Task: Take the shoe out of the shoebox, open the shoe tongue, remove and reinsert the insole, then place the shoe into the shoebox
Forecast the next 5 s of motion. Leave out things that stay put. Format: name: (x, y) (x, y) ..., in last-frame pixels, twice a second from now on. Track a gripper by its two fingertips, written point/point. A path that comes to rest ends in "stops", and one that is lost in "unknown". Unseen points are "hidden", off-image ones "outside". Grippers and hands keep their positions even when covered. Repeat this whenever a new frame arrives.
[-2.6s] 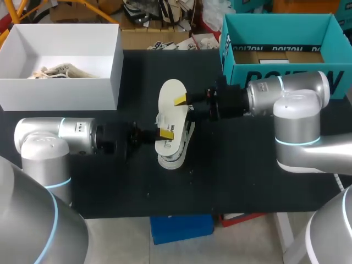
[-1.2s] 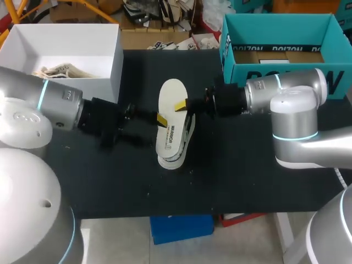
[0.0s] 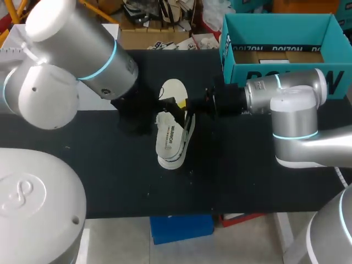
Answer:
robot's left gripper: (184, 126)/(155, 132) (184, 128)/(153, 132) (184, 125)/(153, 129) (183, 104)/(153, 108) (183, 82)/(154, 86) (187, 72)/(159, 75) (190, 72)/(162, 76) (188, 85)/(159, 88) (182, 111)/(152, 114) (178, 130)/(147, 132) (176, 124)/(148, 129)

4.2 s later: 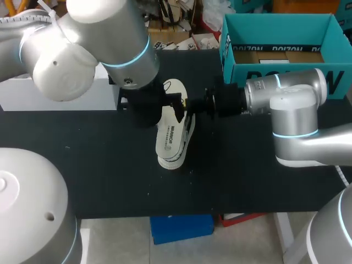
white insole: (172, 118) (172, 118) (172, 118) (172, 118) (172, 118) (172, 118) (172, 118) (172, 118) (172, 118) (171, 117) (162, 130)
robot's left gripper: (179, 121)/(148, 123) (181, 130)/(150, 133) (168, 123)/(143, 130) (154, 122)/(141, 134) (149, 116)/(144, 133) (151, 112)/(151, 128) (162, 110)/(163, 122) (170, 113)/(171, 118) (174, 117)/(174, 118) (174, 116)/(174, 117) (165, 128)/(165, 130)
robot's right gripper: (174, 109)/(174, 110) (174, 109)/(174, 110) (174, 109)/(174, 110) (174, 109)/(174, 110) (174, 109)/(174, 110) (174, 109)/(174, 110) (174, 109)/(174, 110) (174, 109)/(174, 110) (174, 109)/(174, 110) (174, 104)/(176, 110) (187, 103)/(200, 120)

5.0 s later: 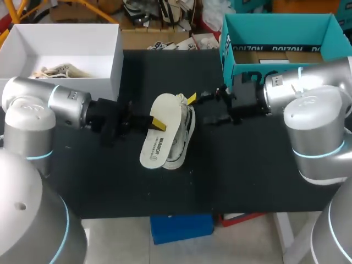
white insole: (162, 130) (148, 157) (141, 170) (145, 163) (154, 157) (162, 147) (165, 144) (168, 140) (171, 136) (172, 134) (173, 134)
robot's left gripper: (165, 128)/(165, 130) (153, 154)/(153, 155) (147, 168)/(146, 169) (150, 163)/(149, 164) (158, 158)/(157, 159) (165, 148)/(164, 149) (170, 144)/(169, 145) (171, 142)/(170, 143) (174, 137)/(173, 138) (178, 134)/(174, 136) (179, 136)/(173, 140)
robot's right gripper: (187, 103)/(200, 120) (204, 119)/(220, 137) (213, 126)/(230, 144) stops

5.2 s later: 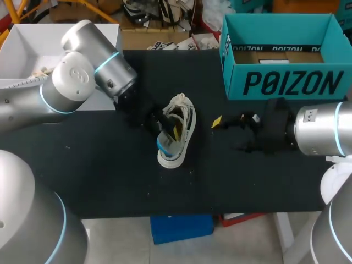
robot's left gripper: (177, 140)/(172, 144) (169, 144)/(164, 147) (167, 149)/(166, 149) (166, 148)/(165, 149) (169, 143)/(168, 144) (171, 141)/(170, 142) (172, 137)/(171, 138) (176, 135)/(171, 138) (173, 140)/(167, 144) (170, 142)/(168, 143) (172, 150)/(171, 151)

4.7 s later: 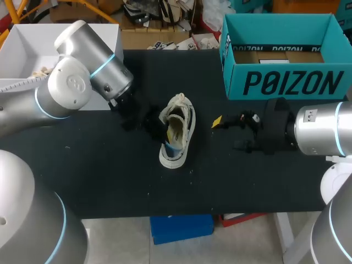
robot's left gripper: (171, 142)/(169, 143) (171, 154)/(170, 154) (174, 140)/(162, 145) (170, 148)/(163, 150) (167, 151)/(163, 151) (168, 150)/(165, 150) (170, 151)/(169, 151) (174, 152)/(168, 153) (169, 145)/(163, 144) (169, 148)/(169, 148) (168, 154)/(168, 154)

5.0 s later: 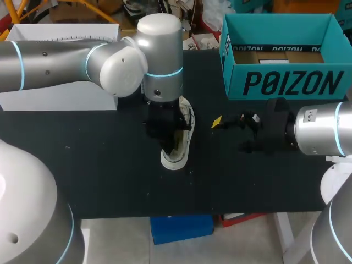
robot's left gripper: (168, 154)/(168, 154) (173, 154)/(173, 154) (176, 146)/(172, 146) (174, 135)/(153, 142) (170, 131)/(147, 143) (166, 130)/(142, 139) (166, 126)/(142, 134) (162, 113)/(151, 119) (167, 107)/(167, 108) (175, 116)/(175, 116) (178, 125)/(178, 125)

